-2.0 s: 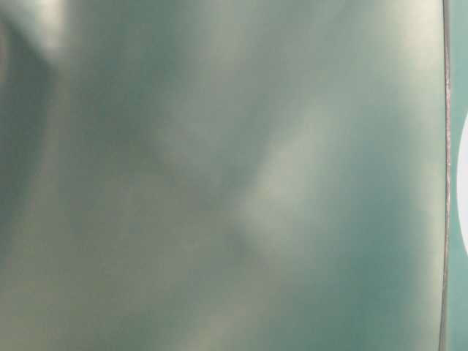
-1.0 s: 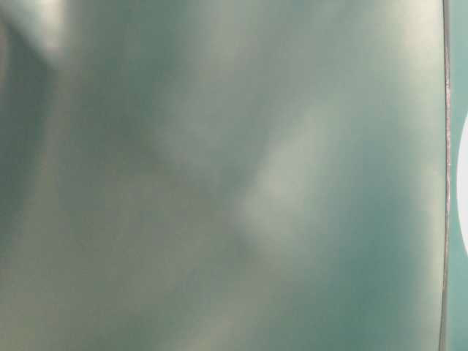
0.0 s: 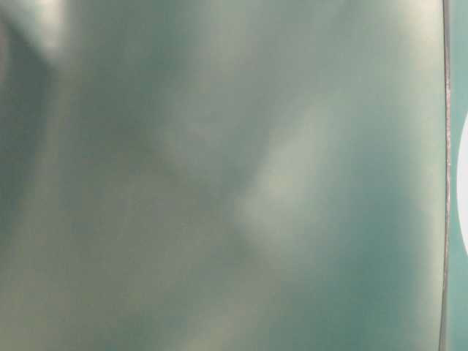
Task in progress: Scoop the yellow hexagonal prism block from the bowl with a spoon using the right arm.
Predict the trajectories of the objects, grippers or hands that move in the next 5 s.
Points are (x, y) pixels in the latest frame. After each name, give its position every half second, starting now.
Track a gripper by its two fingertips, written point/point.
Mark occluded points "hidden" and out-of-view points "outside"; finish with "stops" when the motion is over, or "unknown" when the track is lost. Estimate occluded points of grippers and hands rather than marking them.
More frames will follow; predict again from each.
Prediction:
red plastic spoon: hidden hidden hidden hidden hidden hidden hidden hidden (450, 66) (442, 54) (438, 66)
robot's right gripper: outside outside outside outside outside outside outside outside outside/(424, 4) (435, 38)/(428, 49) outside/(463, 100)

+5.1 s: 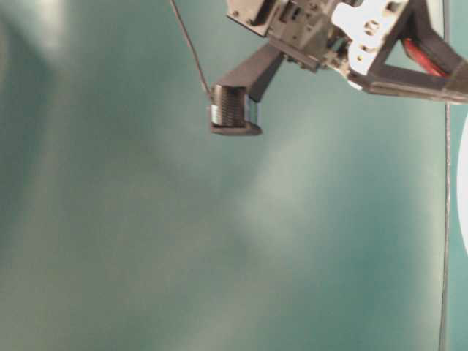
red plastic spoon: (437, 72) (444, 84) (447, 98) (441, 114) (437, 126) (430, 138) (424, 149) (419, 91) (423, 76) (433, 85) (440, 95)
robot's right gripper: outside outside outside outside/(467, 154) outside/(462, 157) (453, 150)/(441, 147) (395, 121)/(393, 123) (380, 55)/(388, 57) (392, 48)/(394, 47) (402, 78)/(401, 74) (430, 95)/(424, 90)

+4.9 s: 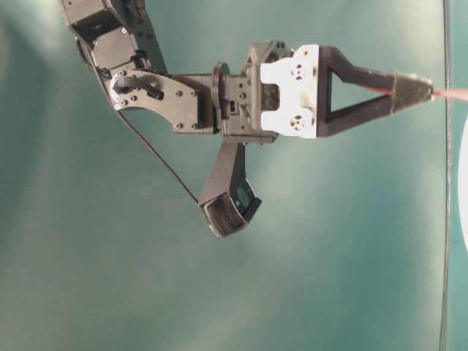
red plastic spoon: (441, 93) (438, 100) (437, 113) (450, 150) (462, 186) hidden hidden hidden (448, 164) (368, 182) (350, 182)
white bowl: (464, 184) (464, 184) (463, 183) (462, 175) (460, 167) (460, 166) (461, 166) (462, 175) (464, 184) stops
robot's right gripper: (424, 92)/(420, 87) (444, 95)/(437, 90) (467, 116)/(457, 109) (467, 162)/(458, 151) (456, 200)/(448, 186) (455, 205)/(448, 190) outside/(462, 173) (463, 177)/(456, 164) (444, 168)/(439, 157) (345, 146)/(345, 145) (331, 138)/(331, 139)

